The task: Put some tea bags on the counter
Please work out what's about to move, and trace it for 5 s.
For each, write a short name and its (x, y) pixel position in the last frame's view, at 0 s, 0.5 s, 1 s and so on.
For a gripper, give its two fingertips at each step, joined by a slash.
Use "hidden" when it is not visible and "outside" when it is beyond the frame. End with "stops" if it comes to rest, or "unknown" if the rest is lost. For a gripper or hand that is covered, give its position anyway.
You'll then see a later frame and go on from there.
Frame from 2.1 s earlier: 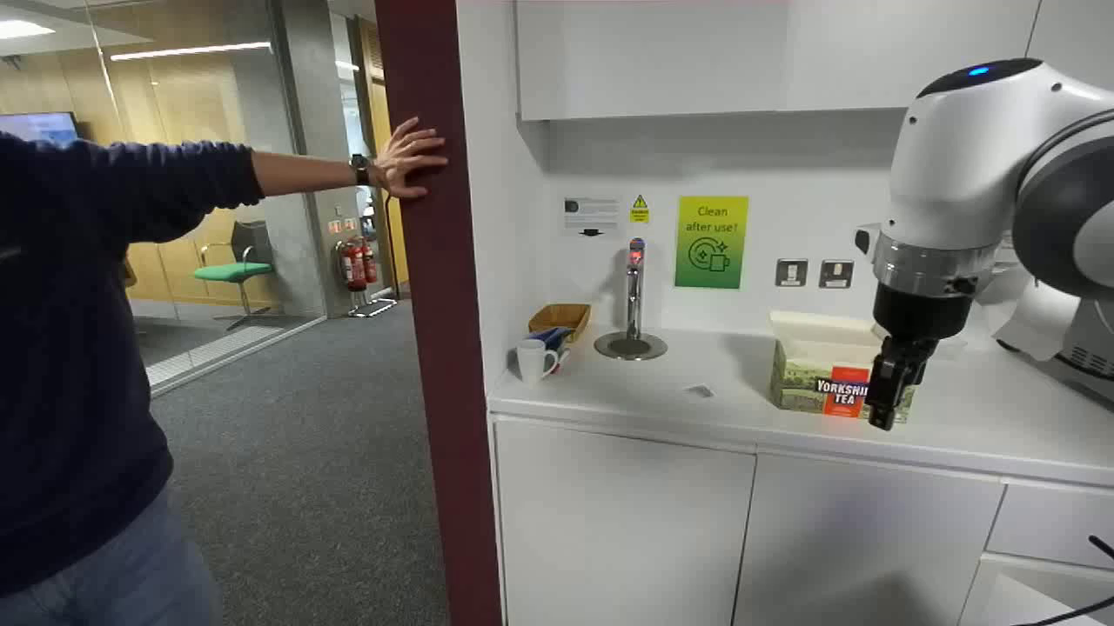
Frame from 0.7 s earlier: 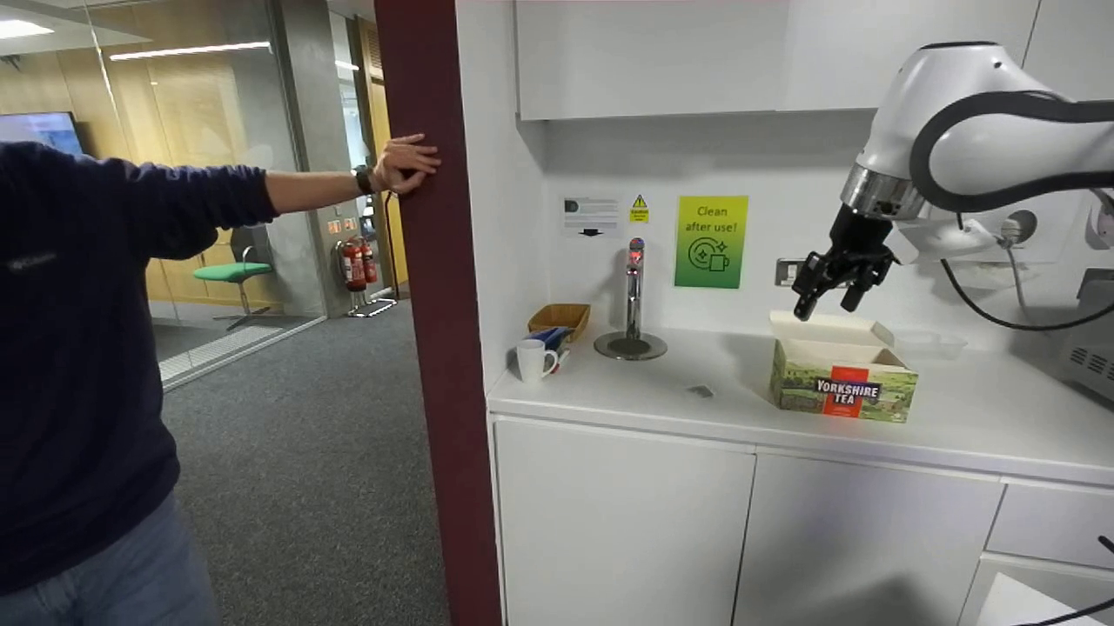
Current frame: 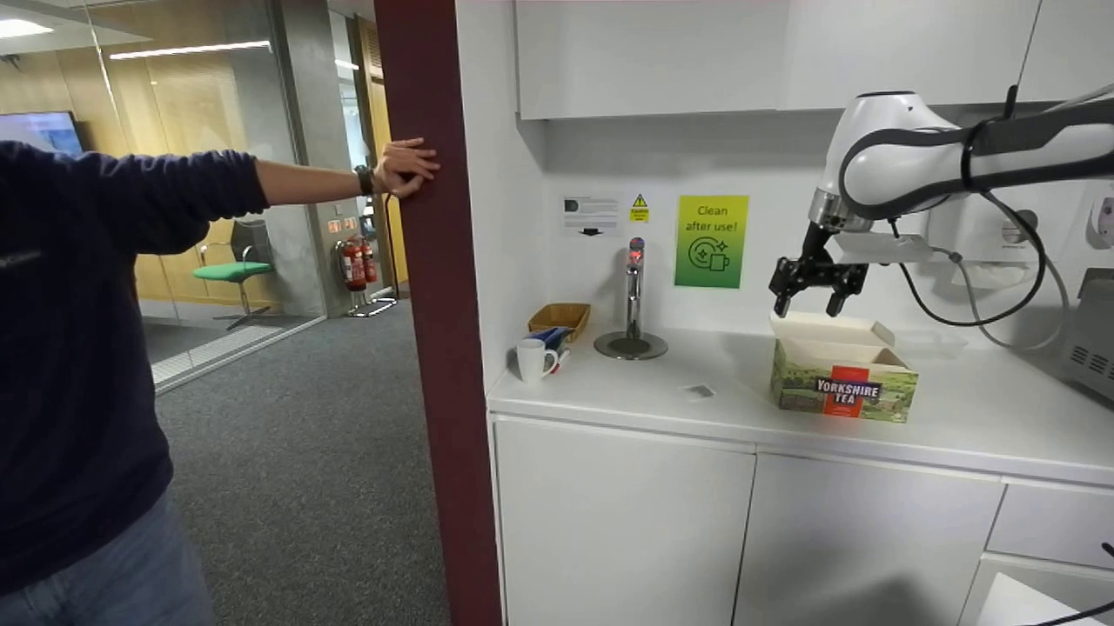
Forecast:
gripper: (829, 314)/(782, 316) (835, 314)/(788, 315) (833, 314)/(786, 314) (838, 314)/(792, 312) (842, 320)/(798, 318) (848, 326)/(805, 326) (847, 327)/(804, 326) (846, 341)/(803, 341) (849, 352)/(806, 353) (853, 356)/(810, 358) (851, 361)/(809, 363)

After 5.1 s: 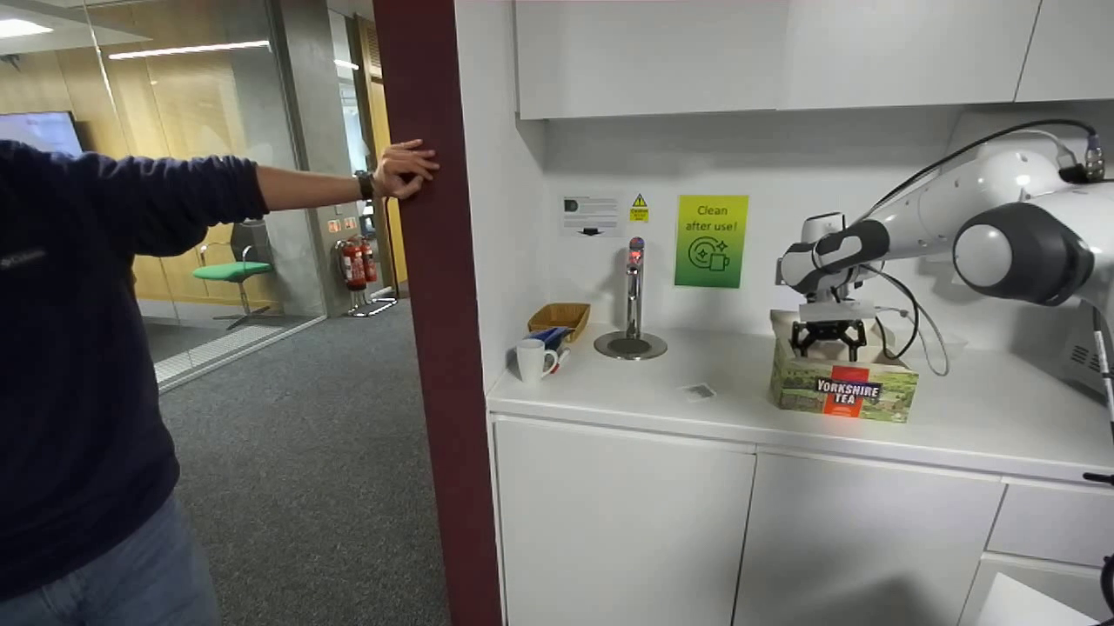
gripper: (851, 362)/(809, 363) (849, 364)/(807, 366) (849, 365)/(807, 366) (849, 367)/(807, 369) (848, 369)/(807, 371) (837, 372)/(815, 373) (829, 370)/(820, 370) (827, 362)/(819, 362) (833, 360)/(812, 361) (836, 360)/(809, 360) (823, 361)/(821, 361)

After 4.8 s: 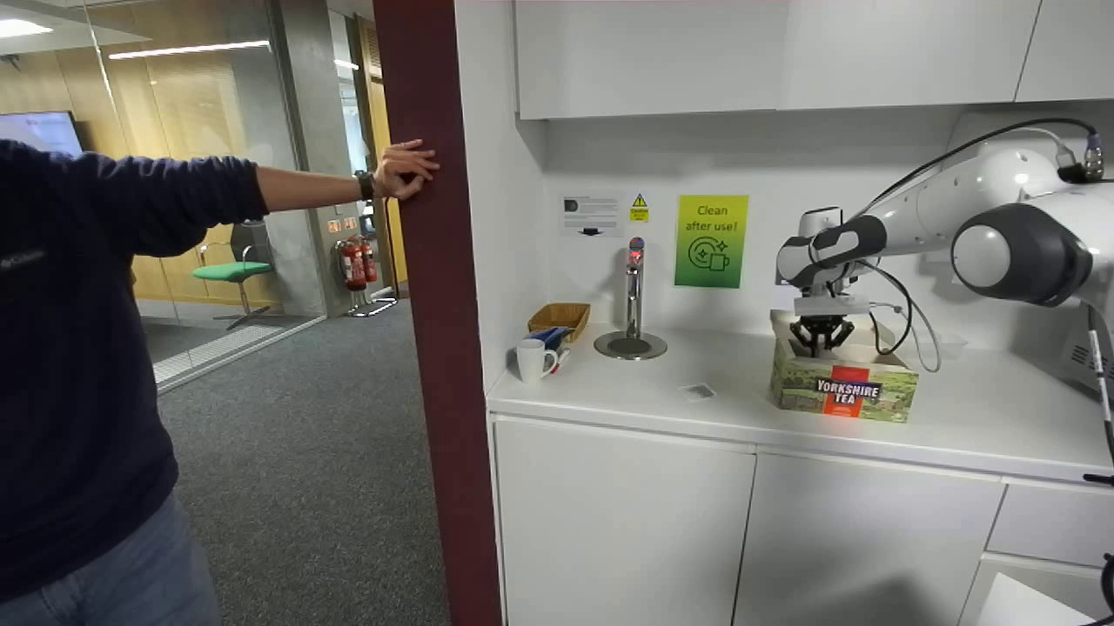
grey tea bag: (825, 362) (825, 355) (823, 341) (799, 328) (769, 331) (757, 351) (766, 371) (763, 378) (749, 380) (738, 386) (729, 393)
gripper: (828, 361)/(816, 361) (820, 352)/(818, 352) (816, 333)/(814, 333) (791, 321)/(790, 321) (757, 324)/(755, 324) (747, 344)/(746, 344) (757, 364)/(756, 364) (757, 372)/(756, 372) (740, 371)/(738, 371) (743, 371)/(728, 373) (763, 350)/(728, 352)

